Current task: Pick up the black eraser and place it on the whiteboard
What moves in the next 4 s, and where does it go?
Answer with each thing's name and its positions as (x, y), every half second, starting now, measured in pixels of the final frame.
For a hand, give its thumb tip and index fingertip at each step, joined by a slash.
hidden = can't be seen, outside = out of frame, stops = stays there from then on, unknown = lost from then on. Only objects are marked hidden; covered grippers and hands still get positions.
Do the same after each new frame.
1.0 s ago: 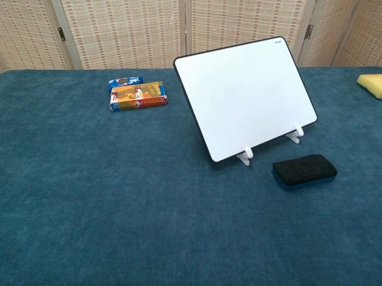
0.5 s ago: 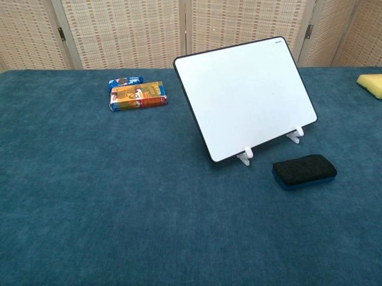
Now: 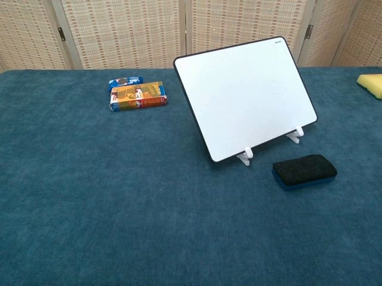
black eraser with blue base: (304, 172) (304, 172) (305, 172) (308, 168) (310, 104) (268, 95) (258, 99) stops
silver five-fingered robot hand: outside (336, 185)/(307, 148) (323, 186)/(298, 152) (321, 180)/(306, 154) (317, 120)/(313, 91) (275, 109)/(272, 82) (270, 111)/(266, 68) (279, 105)/(273, 38) outside

